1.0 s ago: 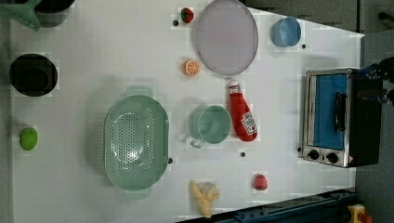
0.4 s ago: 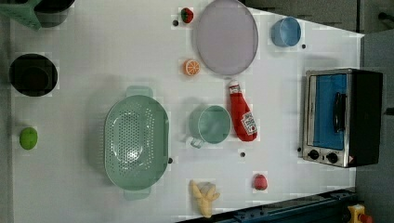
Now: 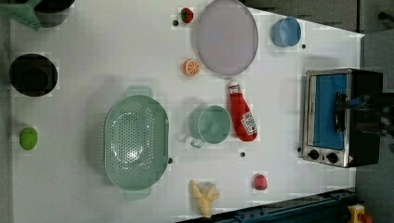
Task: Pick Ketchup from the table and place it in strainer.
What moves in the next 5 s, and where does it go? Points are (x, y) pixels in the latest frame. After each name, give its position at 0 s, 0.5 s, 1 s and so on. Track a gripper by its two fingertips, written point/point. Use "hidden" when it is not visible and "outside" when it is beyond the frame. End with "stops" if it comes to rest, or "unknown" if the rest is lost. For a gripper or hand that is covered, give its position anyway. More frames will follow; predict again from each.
red ketchup bottle: (243, 115) (243, 115) (243, 115) (242, 115) (242, 115) (245, 114) (259, 111) (286, 103) (227, 126) (175, 143) (148, 145)
black robot gripper: (340, 105)/(355, 127) (286, 124)/(308, 128) (273, 121)/(293, 123) (252, 121)/(270, 122) (234, 127)/(252, 128) (234, 129)/(249, 129) (246, 127)/(262, 128) (268, 123)/(287, 126) (210, 150)/(228, 153) (156, 166)/(176, 167) (132, 163)/(155, 163)

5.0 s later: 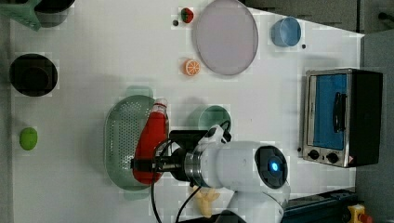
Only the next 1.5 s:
red ketchup bottle: (151, 145) (132, 144) stops
black robot gripper: (132, 164)/(155, 164) (170, 150)/(190, 155) (243, 128)/(261, 143) (316, 106)/(331, 131)

